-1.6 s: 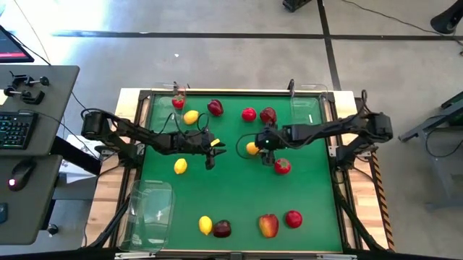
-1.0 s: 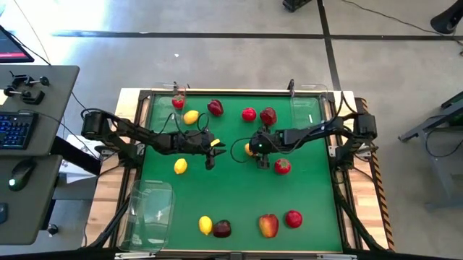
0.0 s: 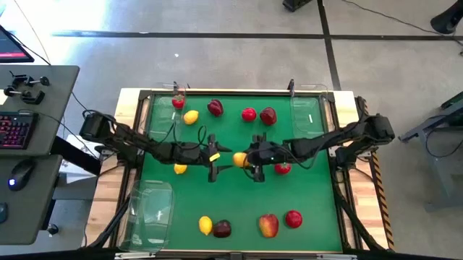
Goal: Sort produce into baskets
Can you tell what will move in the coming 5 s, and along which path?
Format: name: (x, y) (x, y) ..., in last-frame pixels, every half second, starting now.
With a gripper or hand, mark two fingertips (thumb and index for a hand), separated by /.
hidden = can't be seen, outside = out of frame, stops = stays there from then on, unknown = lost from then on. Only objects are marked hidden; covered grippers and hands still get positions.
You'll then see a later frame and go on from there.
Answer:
orange-yellow lemon: (241, 160) (240, 161) (239, 162) (239, 162) (238, 163) (229, 164) (189, 178) (158, 190) (147, 194) (149, 193) (150, 190)
robot's left gripper: (233, 152)/(233, 166) (236, 154)/(236, 169) (237, 155)/(237, 170) (240, 158)/(240, 171) (238, 158)/(237, 170) (231, 157)/(230, 169) (187, 169)/(185, 181) (147, 183)/(148, 194) stops
robot's right gripper: (241, 166)/(240, 155) (238, 169)/(237, 157) (237, 168)/(237, 157) (237, 169)/(238, 155) (242, 171)/(242, 156) (248, 169)/(248, 161) (250, 164)/(250, 163) stops

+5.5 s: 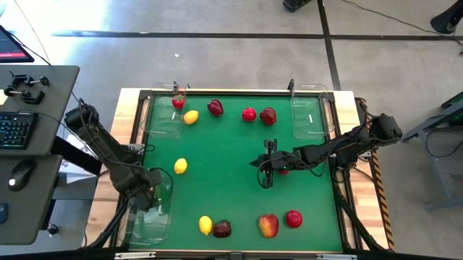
robot's left gripper: (143, 182)/(146, 193) (141, 183)/(144, 196) (146, 183)/(147, 191) (170, 174)/(170, 174) (198, 166)/(198, 166) (214, 156)/(214, 156) (222, 146)/(222, 146) (222, 132)/(222, 132) (216, 129)/(216, 129) (206, 126)/(206, 126) (204, 127)/(204, 127)
robot's right gripper: (250, 164)/(250, 164) (250, 164)/(250, 164) (250, 164)/(250, 164) (247, 168)/(247, 168) (246, 170)/(246, 169) (252, 162)/(253, 157) (251, 155)/(252, 150) (243, 143)/(245, 138) (229, 135)/(233, 127) (213, 123)/(223, 113) (211, 115)/(221, 107)

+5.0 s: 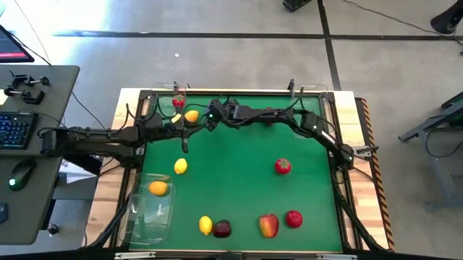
robot's left gripper: (204, 127)/(204, 127) (204, 127)/(204, 127) (204, 127)/(204, 127) (204, 127)/(204, 127) (198, 118)/(198, 118) (202, 114)/(204, 117) (203, 109)/(211, 117) (198, 106)/(207, 115) (199, 106)/(208, 113) stops
robot's right gripper: (211, 115)/(221, 107) (215, 115)/(226, 107) (213, 117)/(223, 109) (231, 116)/(232, 115) (245, 117)/(245, 117) (262, 121)/(262, 121) stops

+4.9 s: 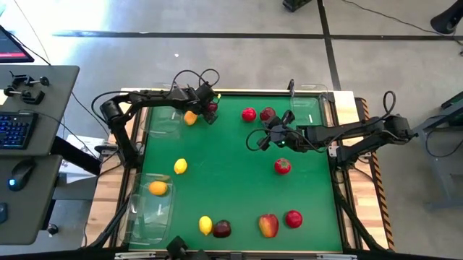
dark red apple: (210, 107) (210, 108) (219, 121) (227, 153) (229, 157) (229, 159) (229, 160) (229, 160) (230, 160) (231, 160) (236, 156)
robot's left gripper: (202, 107)/(210, 115) (202, 107)/(209, 116) (214, 119)/(216, 129) (226, 146)/(221, 158) (227, 149)/(222, 162) (227, 149)/(222, 162) (227, 152)/(221, 164) (229, 152)/(223, 164) (230, 153)/(224, 165) (230, 152)/(224, 165) (232, 148)/(228, 161)
robot's right gripper: (262, 122)/(262, 122) (263, 123)/(263, 123) (261, 134)/(261, 134) (253, 156)/(253, 155) (247, 165)/(250, 152) (234, 168)/(239, 151) (230, 167)/(235, 151) (230, 169)/(234, 152) (230, 168)/(234, 153) (230, 168)/(234, 153) (235, 167)/(238, 152)

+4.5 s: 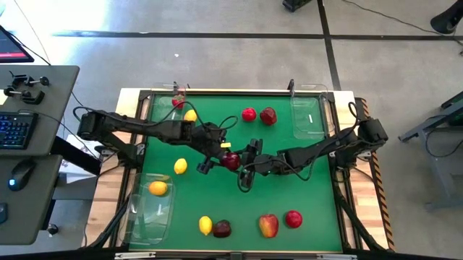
dark red apple: (231, 160) (236, 156) (241, 152) (247, 147) (275, 112) (294, 96) (303, 91) (306, 92) (306, 93) (304, 94) (301, 95)
robot's left gripper: (230, 152)/(224, 165) (232, 148)/(228, 161) (231, 143)/(227, 157) (231, 146)/(226, 159) (231, 147)/(228, 160) (232, 143)/(230, 155) stops
robot's right gripper: (230, 168)/(234, 153) (235, 167)/(238, 152) (235, 168)/(239, 153) (246, 154)/(252, 140) (273, 111)/(285, 102) (294, 92)/(308, 89) (296, 93)/(309, 92) (301, 92)/(314, 92) (298, 94)/(310, 95) (296, 94)/(308, 96) (294, 95)/(306, 95)

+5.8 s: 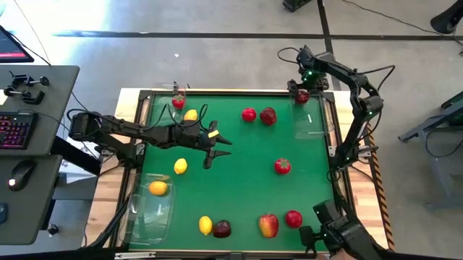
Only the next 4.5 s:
hand on the right: (319, 259)/(336, 251) (323, 248)/(337, 250) outside outside outside outside outside outside outside outside
robot's right gripper: (295, 96)/(310, 95) (294, 96)/(309, 95) (291, 86)/(306, 83) (277, 92)/(291, 86) (269, 118)/(276, 106) (263, 132)/(265, 122) (262, 118)/(268, 114) (264, 110)/(271, 107) (263, 115)/(267, 108) (264, 111)/(271, 103)

